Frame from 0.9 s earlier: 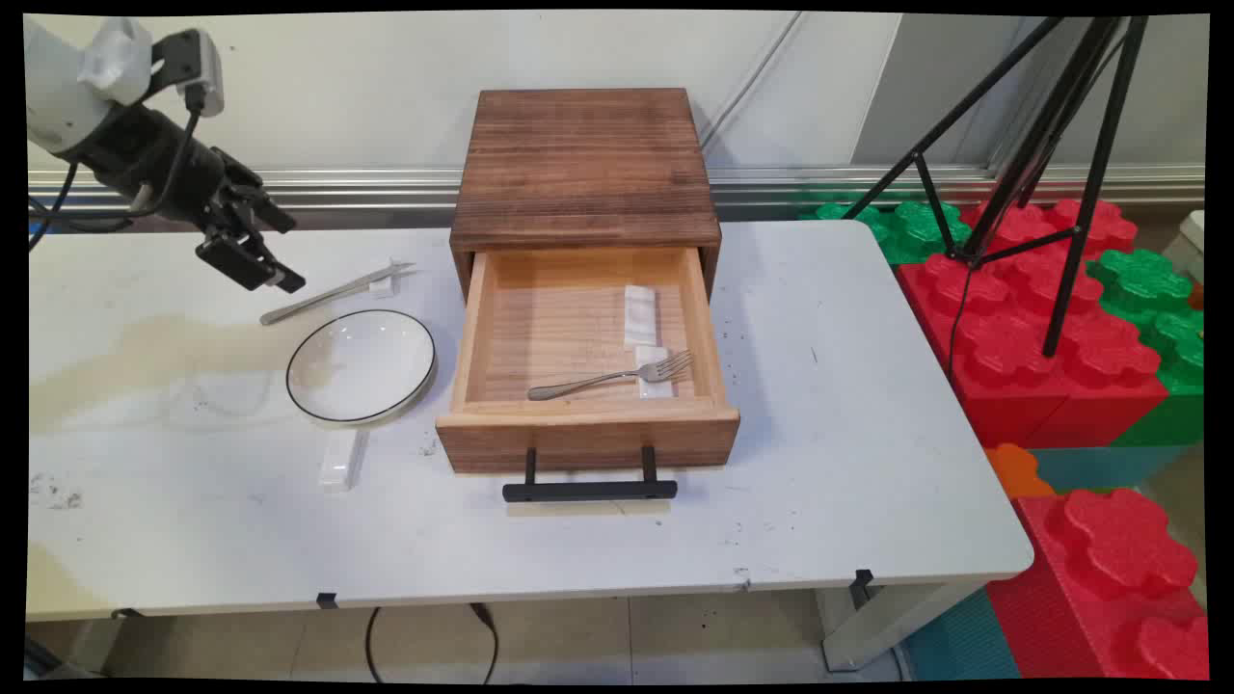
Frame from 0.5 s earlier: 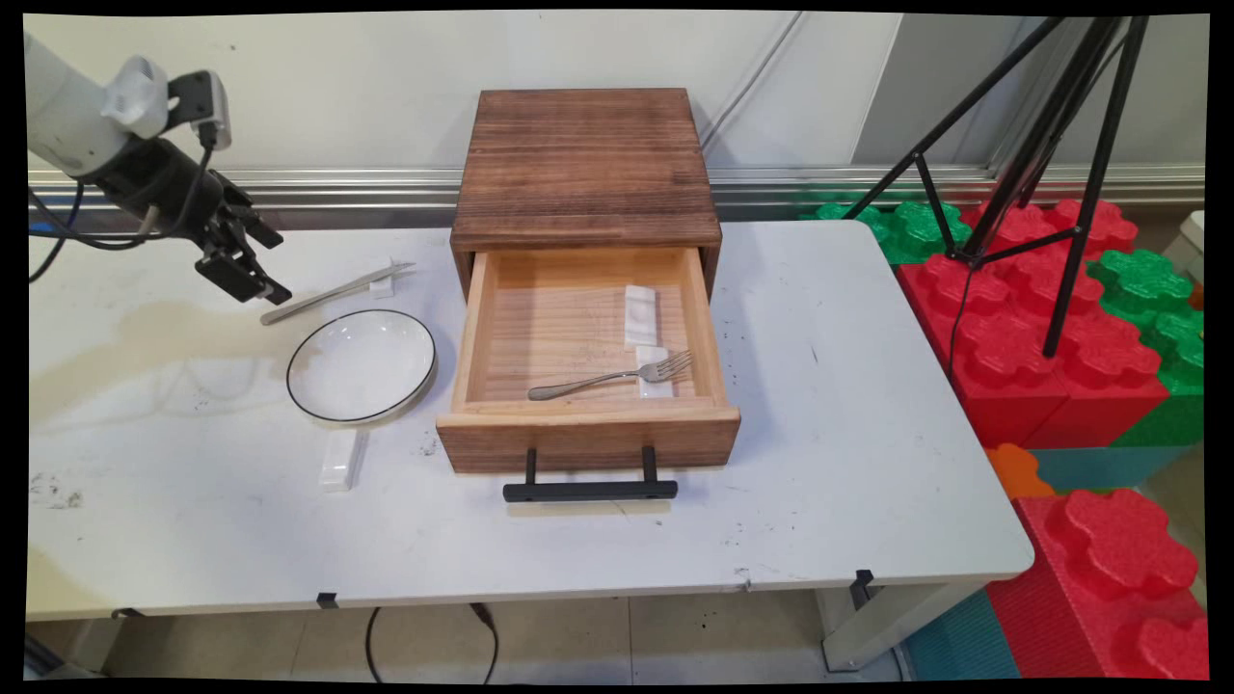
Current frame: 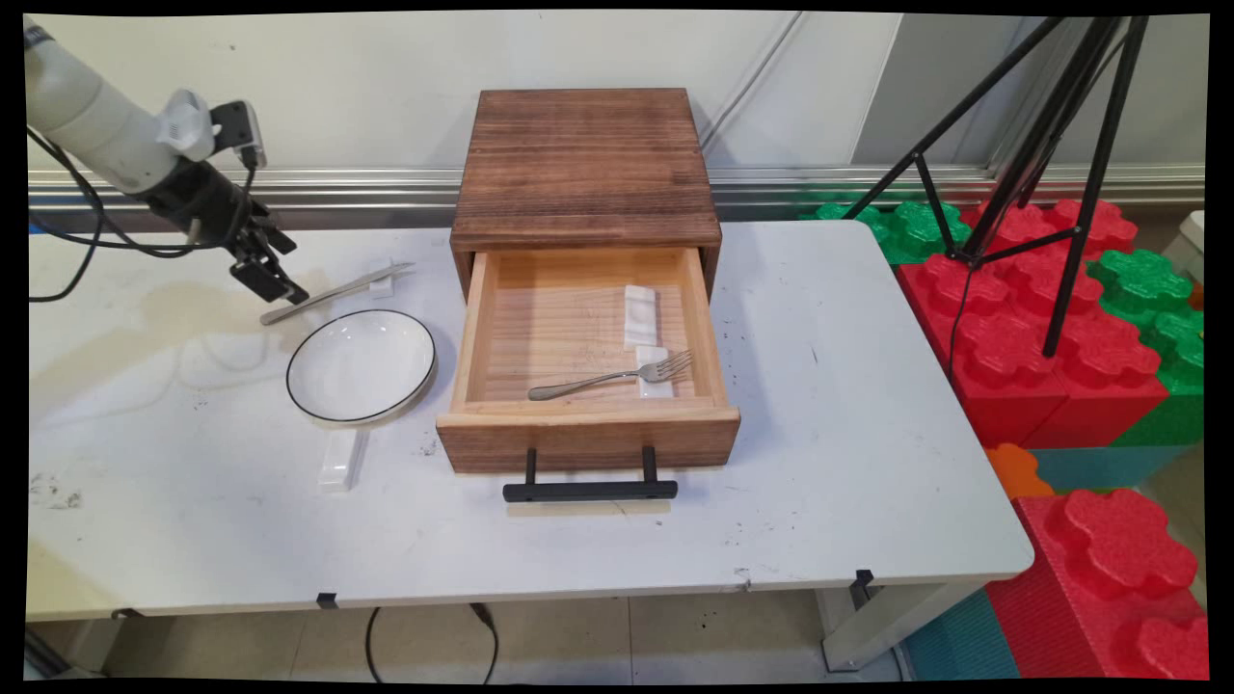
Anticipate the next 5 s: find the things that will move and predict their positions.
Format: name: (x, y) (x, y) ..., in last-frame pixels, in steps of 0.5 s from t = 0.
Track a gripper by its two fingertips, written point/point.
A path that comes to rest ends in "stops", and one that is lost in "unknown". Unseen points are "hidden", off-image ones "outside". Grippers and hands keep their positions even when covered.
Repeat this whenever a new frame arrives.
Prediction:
silver table knife: (337, 291) (337, 291) (337, 291) (337, 291) (337, 291) (337, 291) (334, 288) (326, 275) (334, 252) (369, 237) (407, 224)
robot gripper: (303, 299)/(293, 247) (321, 301)/(310, 253) (333, 305)/(322, 260) (337, 310)/(327, 268) (338, 306)/(332, 285) (337, 303)/(334, 291) (334, 298)/(330, 288) (328, 284)/(324, 273) (335, 261)/(331, 250) (366, 249)/(362, 237) (402, 238)/(398, 225)

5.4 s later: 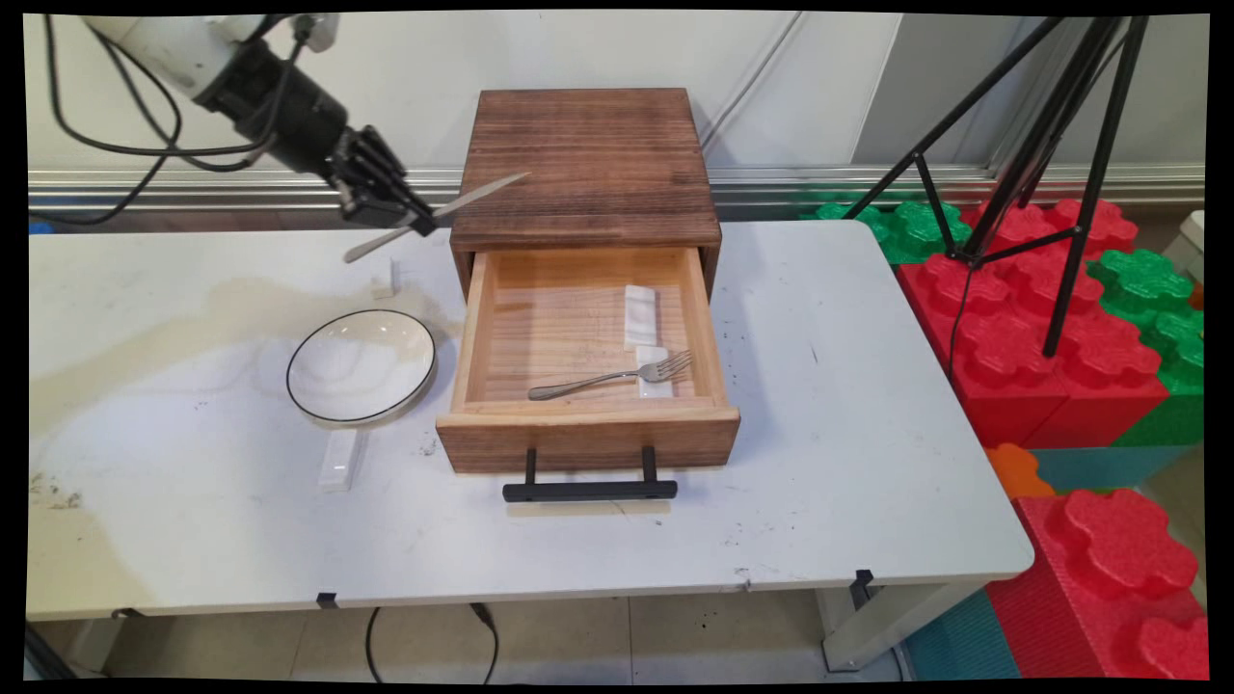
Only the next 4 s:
silver table knife: (438, 214) (513, 207) (567, 212) (577, 241) (588, 270) (593, 296) (582, 310) (576, 319) (575, 326)
robot gripper: (430, 229)/(426, 216) (505, 224)/(501, 209) (559, 229)/(555, 214) (569, 257)/(566, 242) (580, 285)/(576, 270) (586, 310)/(582, 296) (578, 323)/(575, 310) (575, 334)/(572, 309) (575, 341)/(571, 303)

